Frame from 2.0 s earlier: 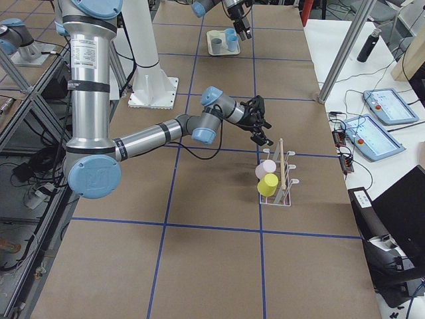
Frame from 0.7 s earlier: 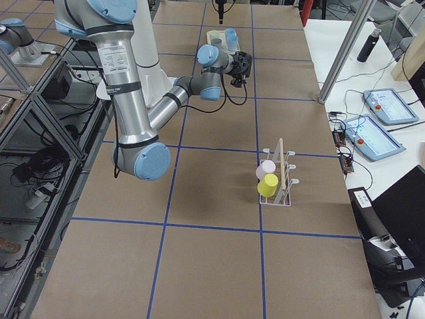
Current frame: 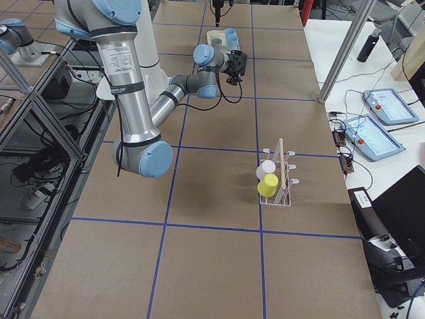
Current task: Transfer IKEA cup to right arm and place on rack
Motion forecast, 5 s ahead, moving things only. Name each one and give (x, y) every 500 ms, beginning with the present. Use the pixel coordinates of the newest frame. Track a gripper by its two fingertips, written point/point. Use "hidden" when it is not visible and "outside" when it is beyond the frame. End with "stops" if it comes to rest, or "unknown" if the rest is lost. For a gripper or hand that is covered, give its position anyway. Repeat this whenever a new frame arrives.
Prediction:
white cup: (215, 38) (215, 38) (215, 38) (215, 37) (216, 34) (221, 26) (232, 14) (246, 12) (249, 18) (250, 25) (250, 31)
robot's left gripper: (218, 20)/(218, 26) (217, 21)/(217, 28) (216, 25)/(216, 32) (216, 29)/(215, 34) (214, 31)/(214, 32) (220, 20)/(220, 21) (228, 7)/(228, 7) (244, 6)/(245, 6) (253, 21)/(253, 21) (254, 28)/(254, 28) (243, 34)/(243, 34)
robot's right gripper: (244, 61)/(241, 80) (244, 62)/(241, 80) (244, 62)/(241, 80) (244, 63)/(241, 81) (244, 62)/(241, 80) (244, 62)/(241, 80) (244, 62)/(241, 80) (244, 61)/(241, 80) (245, 57)/(241, 75) (245, 47)/(239, 66) (244, 46)/(239, 64)

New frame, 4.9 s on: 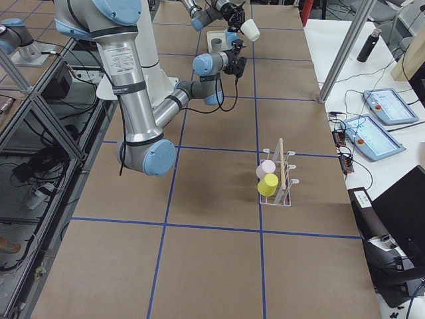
white cup: (250, 30) (248, 36) (246, 42) (243, 45) (241, 48) (243, 51) (248, 55) (253, 58) (265, 74) (279, 93) (282, 112)
robot's left gripper: (246, 32)/(247, 32) (239, 41)/(240, 41) (240, 46)/(240, 45) (236, 49)/(236, 48) (232, 53)/(233, 52) (232, 54)/(232, 54) (231, 58)/(233, 53) (228, 60)/(235, 45) (229, 61)/(236, 44) (233, 62)/(237, 49) (244, 50)/(249, 43)
robot's right gripper: (244, 46)/(239, 64) (245, 42)/(239, 60) (246, 41)/(241, 58) (246, 43)/(240, 60) (246, 43)/(239, 60) (245, 44)/(239, 61) (246, 48)/(241, 60) (254, 50)/(251, 63) (274, 64)/(271, 78) (287, 87)/(286, 101) (291, 111)/(290, 123)

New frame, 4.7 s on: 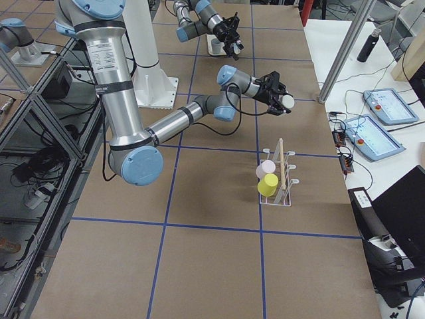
white cup: (286, 102) (279, 122) (272, 139) (267, 145) (265, 149) (263, 152) stops
robot's left gripper: (239, 58)/(243, 47) (246, 46)/(251, 41) (247, 45)/(251, 40) (247, 45)/(251, 41) (246, 45)/(251, 41) (246, 45)/(251, 41) (248, 43)/(253, 39) (256, 28)/(260, 27) (251, 18)/(252, 22) (241, 18)/(240, 24) (237, 18)/(236, 25)
robot's right gripper: (291, 98)/(290, 111) (289, 120)/(287, 131) (280, 133)/(278, 144) (276, 138)/(274, 148) (275, 143)/(274, 153) (275, 142)/(273, 153) (273, 126)/(272, 140) (268, 103)/(267, 119) (262, 73)/(260, 92) (251, 53)/(247, 71) (246, 51)/(241, 69)

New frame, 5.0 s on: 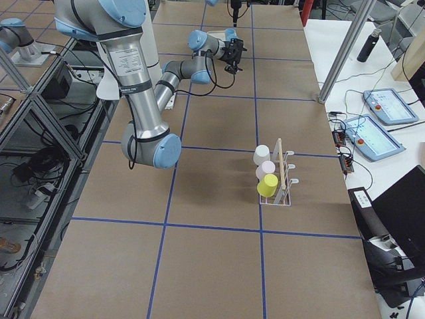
light blue cup: (230, 36) (230, 36) (230, 36) (230, 36) (230, 36) (231, 33) (238, 28) (250, 24) (262, 20) (265, 23) (259, 28)
robot's left gripper: (237, 18)/(236, 25) (236, 19)/(234, 26) (235, 20)/(233, 27) (233, 23)/(231, 30) (232, 27)/(231, 31) (232, 28)/(232, 28) (243, 13)/(243, 13) (259, 4)/(259, 4) (264, 10)/(264, 10) (261, 20)/(262, 20) (256, 28)/(256, 28)
robot's right gripper: (245, 51)/(241, 69) (245, 52)/(241, 70) (245, 51)/(241, 70) (245, 52)/(241, 70) (245, 52)/(241, 70) (246, 53)/(242, 71) (246, 53)/(242, 71) (246, 50)/(242, 69) (246, 47)/(242, 65) (246, 42)/(241, 61) (245, 38)/(241, 56)

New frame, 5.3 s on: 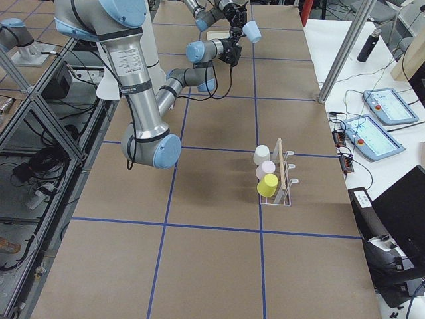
light blue cup: (252, 31) (249, 35) (245, 40) (242, 44) (240, 46) (240, 48) (241, 49) (243, 51) (260, 63) (275, 76) (293, 110)
robot's left gripper: (248, 33)/(248, 32) (235, 37)/(236, 36) (235, 41)/(236, 41) (235, 46)/(235, 45) (234, 49)/(234, 48) (231, 51)/(232, 50) (231, 51)/(231, 50) (227, 55)/(235, 42) (230, 56)/(236, 40) (250, 49)/(256, 38) (264, 28)/(272, 22)
robot's right gripper: (245, 35)/(240, 54) (245, 37)/(240, 54) (245, 37)/(240, 55) (245, 39)/(240, 56) (244, 39)/(239, 56) (244, 40)/(239, 57) (245, 43)/(241, 56) (248, 44)/(244, 56) (266, 54)/(263, 68) (286, 74)/(283, 88) (306, 99)/(304, 111)

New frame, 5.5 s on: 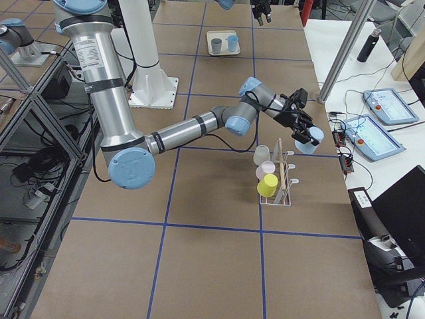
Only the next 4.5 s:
light blue cup: (309, 140) (314, 167) (310, 170) (305, 173) (301, 177) (298, 180) (296, 183) (294, 186) stops
robot's left gripper: (263, 24)/(270, 21) (263, 24)/(270, 21) (262, 24)/(269, 21) (262, 24)/(268, 22) (261, 24)/(268, 22) (261, 24)/(268, 22) (261, 24)/(268, 22) (260, 23)/(266, 21) (258, 16)/(262, 17) (245, 17)/(247, 21)
robot's right gripper: (321, 140)/(320, 151) (323, 161)/(323, 173) (320, 165)/(321, 176) (315, 166)/(315, 177) (309, 170)/(309, 182) (305, 172)/(306, 185) (301, 168)/(304, 185) (309, 151)/(312, 169) (302, 111)/(302, 132) (289, 85)/(285, 107)

